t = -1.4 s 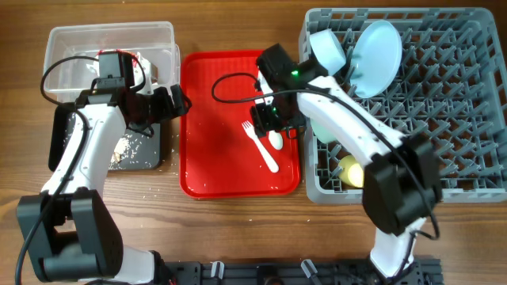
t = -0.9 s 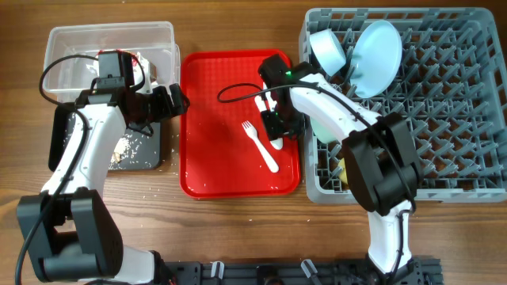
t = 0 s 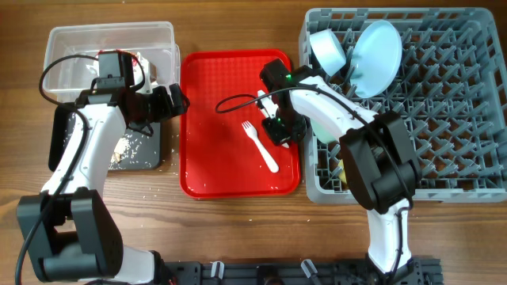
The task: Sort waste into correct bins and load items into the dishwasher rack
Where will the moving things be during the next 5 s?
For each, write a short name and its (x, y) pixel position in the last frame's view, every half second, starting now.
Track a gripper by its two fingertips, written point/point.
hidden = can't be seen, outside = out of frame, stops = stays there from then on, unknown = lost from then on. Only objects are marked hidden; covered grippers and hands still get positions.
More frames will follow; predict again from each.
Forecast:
white plastic spoon: (275, 121) hidden (363, 118) (356, 127) hidden (356, 127) stops
white plastic fork: (260, 146) (260, 146) (260, 146) (260, 146) (260, 146) (259, 147) (270, 143) (330, 119) (364, 126) (370, 138) (370, 138)
robot's right gripper: (279, 143)/(280, 142) (297, 93)/(299, 93) (368, 128)/(374, 128) (339, 95)/(363, 96) (242, 125)/(262, 118) (246, 136)/(256, 133) (253, 134)/(253, 134) (327, 79)/(328, 79) (364, 105)/(369, 104) (357, 66)/(407, 59) (350, 66)/(401, 56)

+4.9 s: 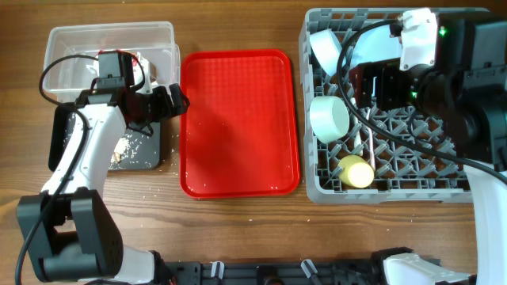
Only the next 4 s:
robot's left gripper: (157, 114)/(188, 103) (156, 114)/(188, 103) (156, 114)/(188, 102) (156, 114)/(188, 102) (156, 114)/(188, 102) (128, 90)/(170, 88) (134, 140)/(176, 144) (140, 150)/(179, 152) (140, 150)/(179, 153)
robot's right gripper: (351, 73)/(401, 63) (344, 77)/(393, 61) (344, 141)/(389, 126) (335, 156)/(376, 141) stops

